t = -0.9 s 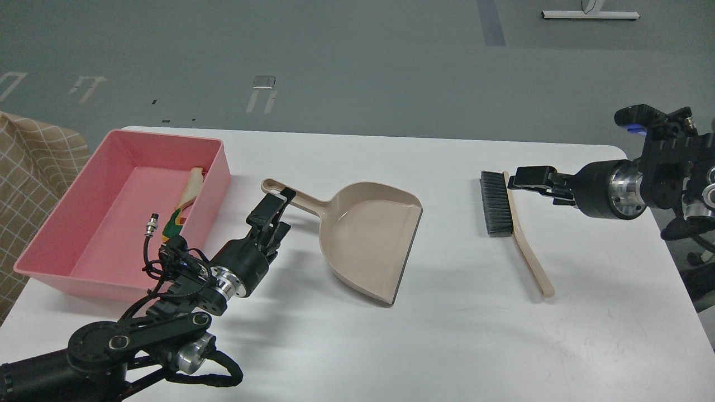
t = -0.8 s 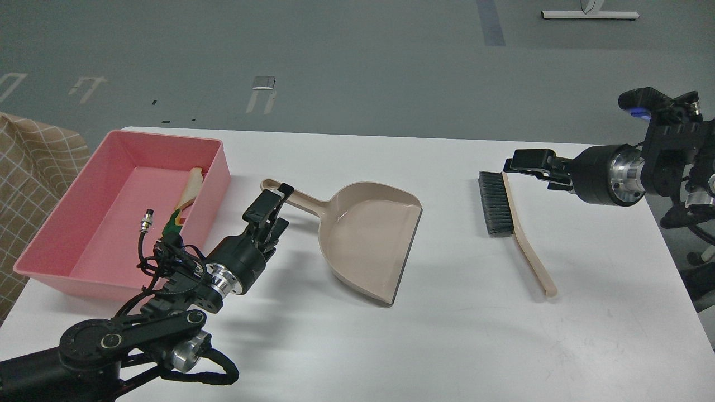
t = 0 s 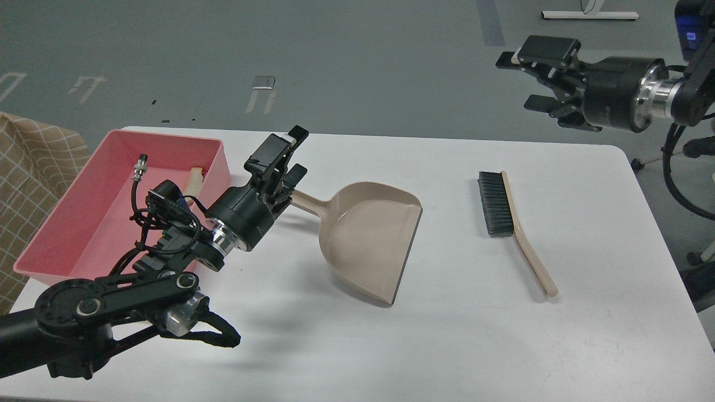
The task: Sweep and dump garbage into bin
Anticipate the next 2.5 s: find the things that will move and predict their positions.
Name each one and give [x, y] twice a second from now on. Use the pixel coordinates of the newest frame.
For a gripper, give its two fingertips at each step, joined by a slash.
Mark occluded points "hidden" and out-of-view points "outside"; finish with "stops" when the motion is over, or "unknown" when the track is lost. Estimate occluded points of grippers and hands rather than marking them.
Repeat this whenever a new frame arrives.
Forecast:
robot's left gripper: [300, 124]/[300, 159] [281, 18]/[286, 63] outside outside outside outside/[312, 21]
robot's right gripper: [503, 52]/[526, 94] outside outside outside [580, 11]/[529, 53] [548, 50]/[498, 87]

